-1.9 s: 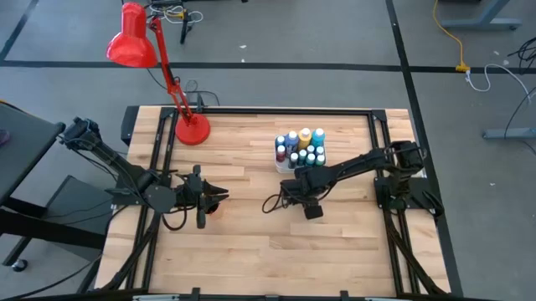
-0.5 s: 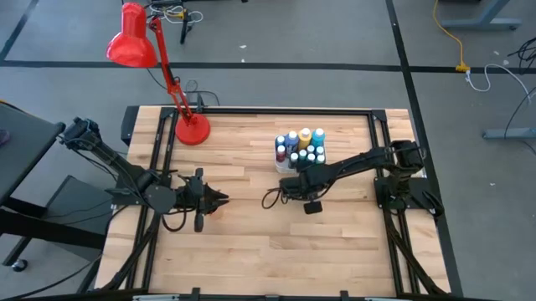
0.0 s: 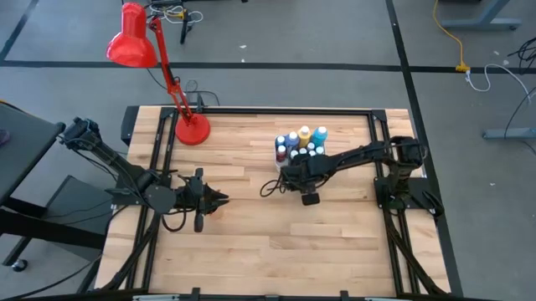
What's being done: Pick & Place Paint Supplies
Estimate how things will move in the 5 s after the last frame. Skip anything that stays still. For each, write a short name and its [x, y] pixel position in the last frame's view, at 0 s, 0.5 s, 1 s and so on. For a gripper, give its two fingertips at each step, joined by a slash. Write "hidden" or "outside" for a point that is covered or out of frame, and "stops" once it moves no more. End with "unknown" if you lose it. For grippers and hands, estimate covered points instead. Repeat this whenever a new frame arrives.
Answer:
thin paintbrush: hidden hidden hidden [279, 180] [265, 190] [250, 203] [237, 208] [234, 197] [232, 193] [221, 196] [214, 199]
robot's left gripper: [228, 197]/[229, 201] [228, 197]/[229, 201] [228, 197]/[229, 201] [229, 196]/[229, 200] [232, 185]/[233, 189] [241, 184]/[239, 194] [240, 182]/[240, 191] [242, 182]/[242, 190] [242, 184]/[242, 186] [227, 177]/[227, 178] [216, 198]/[216, 200]
robot's right gripper: [303, 186]/[302, 178] [307, 187]/[306, 183] [307, 186]/[306, 186] [303, 171]/[303, 171] [273, 170]/[273, 170] [243, 185]/[243, 185] [244, 181]/[244, 181] [242, 174]/[242, 174] [242, 173]/[241, 173] [255, 159]/[254, 158] [255, 151]/[256, 149]

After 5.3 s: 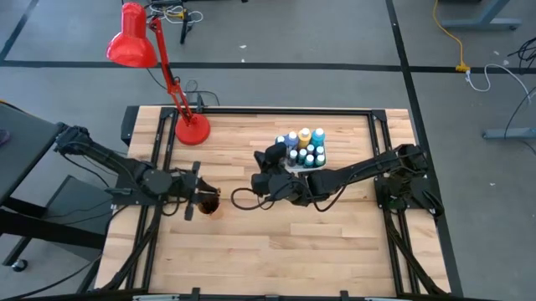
robot's left gripper: [220, 193]/[220, 196] [221, 190]/[220, 194] [197, 166]/[197, 170] [191, 163]/[191, 167] [203, 161]/[204, 165] [209, 161]/[210, 165] [210, 157]/[211, 160] stops
robot's right gripper: [255, 153]/[256, 151] [253, 159]/[254, 157] [281, 175]/[282, 171] [314, 176]/[314, 173] [333, 178]/[332, 174] [340, 178]/[340, 175] [336, 184]/[336, 181] stops

